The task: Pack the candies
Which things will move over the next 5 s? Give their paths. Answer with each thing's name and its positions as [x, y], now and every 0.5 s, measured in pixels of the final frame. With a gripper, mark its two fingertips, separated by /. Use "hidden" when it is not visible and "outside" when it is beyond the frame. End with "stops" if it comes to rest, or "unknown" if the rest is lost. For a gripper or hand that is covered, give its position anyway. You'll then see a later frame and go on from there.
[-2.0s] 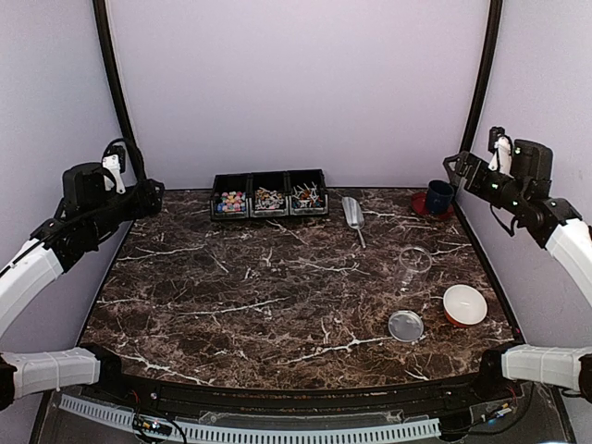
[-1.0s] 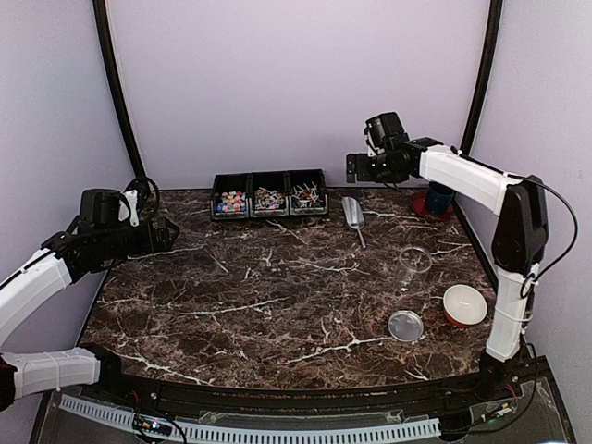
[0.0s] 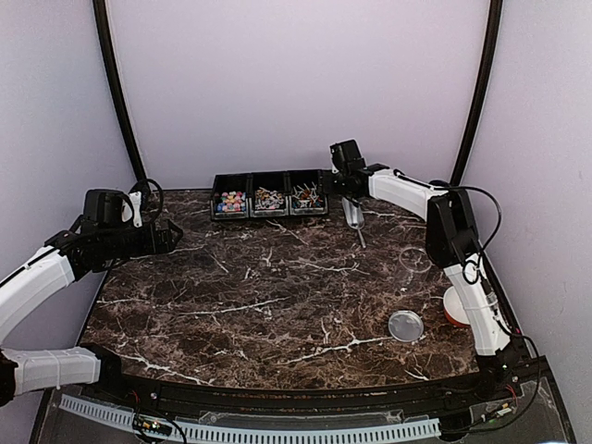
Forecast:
black three-compartment candy tray: [269, 194] [269, 194] [269, 194] [265, 205] [241, 239] [229, 261] stops
robot's right gripper: [320, 183]/[341, 184] [317, 194]/[334, 194] [322, 195]/[327, 195] [319, 201]/[323, 201] [297, 221]/[301, 220] [288, 231]/[292, 229] [297, 239]/[321, 224] [370, 220]/[403, 216] [409, 238]/[442, 246] [409, 235]/[438, 248] [393, 242]/[421, 256]

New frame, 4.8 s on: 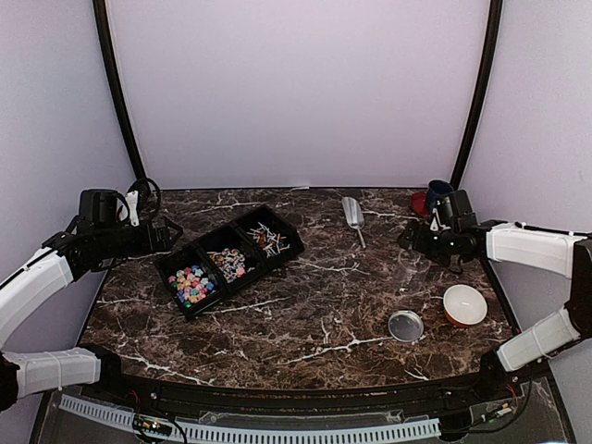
clear plastic jar: [412, 267] [392, 276] [357, 280] [333, 285] stops
metal scoop: [354, 219] [354, 219] [354, 219] [354, 219] [354, 219] [354, 219] [354, 219] [354, 219] [352, 214] [342, 193] [323, 195]
robot's right gripper: [399, 238]/[427, 252] [382, 252]/[410, 266] [343, 255]/[371, 268] [311, 264]/[341, 273] [316, 240]/[348, 247] [342, 221]/[376, 223] [350, 231]/[375, 229] [353, 233]/[370, 232] [357, 238]/[363, 237] [362, 236]/[364, 235] [337, 209]/[340, 208]

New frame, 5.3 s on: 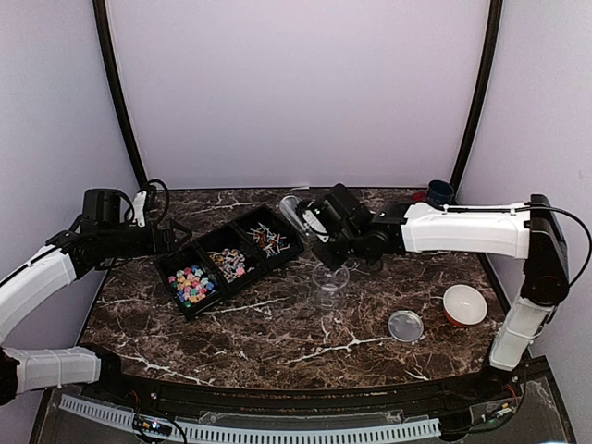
metal scoop: [302, 222] [271, 249] [257, 260] [249, 266] [245, 267] [245, 268] [249, 268] stops
robot's left gripper: [167, 238]/[191, 234] [197, 242]/[214, 241] [209, 244]/[220, 246] [215, 252]/[223, 253] [221, 257]/[224, 257] [222, 260]/[223, 260] stops
robot's right gripper: [325, 244]/[327, 242] [301, 263]/[303, 260] [283, 282]/[284, 279] [278, 282]/[279, 279] [274, 278]/[275, 275] [270, 287]/[277, 270] [276, 296]/[296, 249] [269, 289]/[284, 256] [268, 290]/[277, 268] [266, 286]/[271, 275] [267, 282]/[270, 276]

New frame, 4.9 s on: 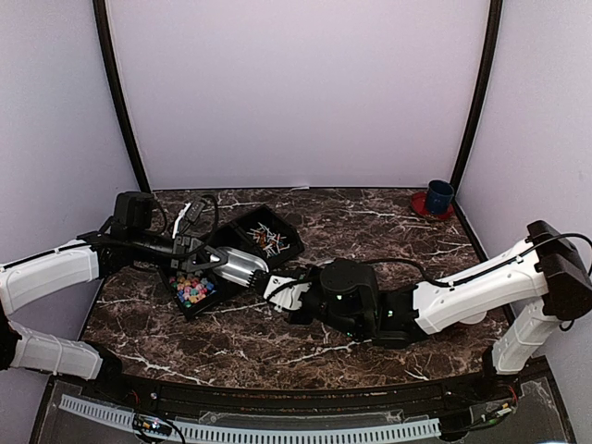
metal scoop: [251, 272] [252, 272] [252, 271] [252, 270] [252, 270] [252, 271] [251, 271] [249, 275] [263, 238] [286, 243] [297, 238]
robot's left gripper: [225, 260]/[226, 260] [226, 261]/[226, 261] [226, 260]/[226, 260] [226, 259]/[227, 259] [227, 260]/[227, 260] [227, 260]/[227, 260] [226, 261]/[226, 260] [226, 261]/[227, 260] [185, 222]/[210, 224] [166, 236]/[195, 238] [172, 249]/[195, 253]
robot's right gripper: [267, 281]/[270, 275] [269, 284]/[270, 279] [267, 281]/[270, 274] [267, 281]/[272, 269] [268, 286]/[272, 275] [268, 285]/[271, 276] [267, 283]/[269, 277] [266, 285]/[267, 281] [281, 249]/[283, 246] [310, 249]/[312, 246] [317, 244]/[320, 241]

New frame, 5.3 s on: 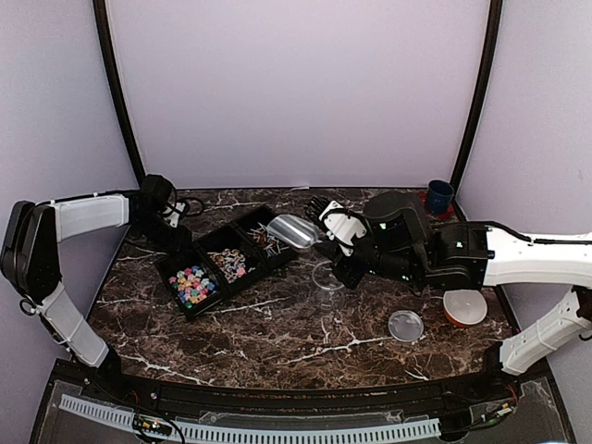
black three-compartment candy tray: [229, 261] [237, 264] [243, 265] [245, 263] [248, 258] [256, 257] [252, 254] [250, 260] [248, 262] stops
metal scoop: [303, 236] [299, 236] [291, 233] [288, 243] [288, 243] [287, 249] [283, 269] [272, 282] [253, 286] [242, 289] [233, 291]
robot's left gripper: [177, 250]/[193, 252] [191, 258]/[203, 260] [194, 276]/[207, 277] [201, 281]/[205, 282] [210, 282]/[213, 282] [227, 288]/[229, 287] [216, 282]/[219, 282] [210, 281]/[213, 281] [208, 279]/[211, 279] [205, 280]/[208, 281] [202, 280]/[205, 281]
robot's right gripper: [318, 246]/[320, 243] [312, 248]/[314, 245] [305, 242]/[308, 238] [302, 252]/[304, 249] [301, 248]/[304, 245] [296, 249]/[299, 246] [295, 274]/[297, 271] [285, 284]/[286, 281] [275, 294]/[276, 291] [258, 297]/[259, 294] [241, 295]/[243, 292]

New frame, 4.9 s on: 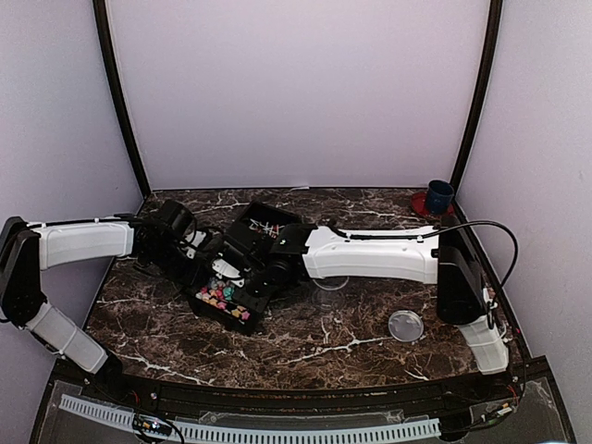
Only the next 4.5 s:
black three-compartment candy tray: [248, 265] [248, 263] [247, 257] [247, 252] [243, 250] [234, 253] [236, 257] stops
metal scoop: [234, 290] [234, 291] [236, 291] [236, 287] [246, 279] [279, 263] [318, 253] [342, 263] [350, 270] [349, 273]
robot's left gripper: [202, 281]/[205, 282] [201, 281]/[204, 282] [200, 271]/[204, 272] [197, 267]/[200, 268] [199, 267]/[202, 268] [193, 267]/[196, 267] stops
robot's right gripper: [246, 295]/[248, 293] [242, 298]/[244, 296] [241, 294]/[243, 291] [247, 296]/[249, 293] [257, 293]/[259, 291] [292, 277]/[295, 275] [329, 266]/[332, 263] [357, 276]/[360, 274] [363, 276]/[366, 274] [363, 284]/[366, 282]

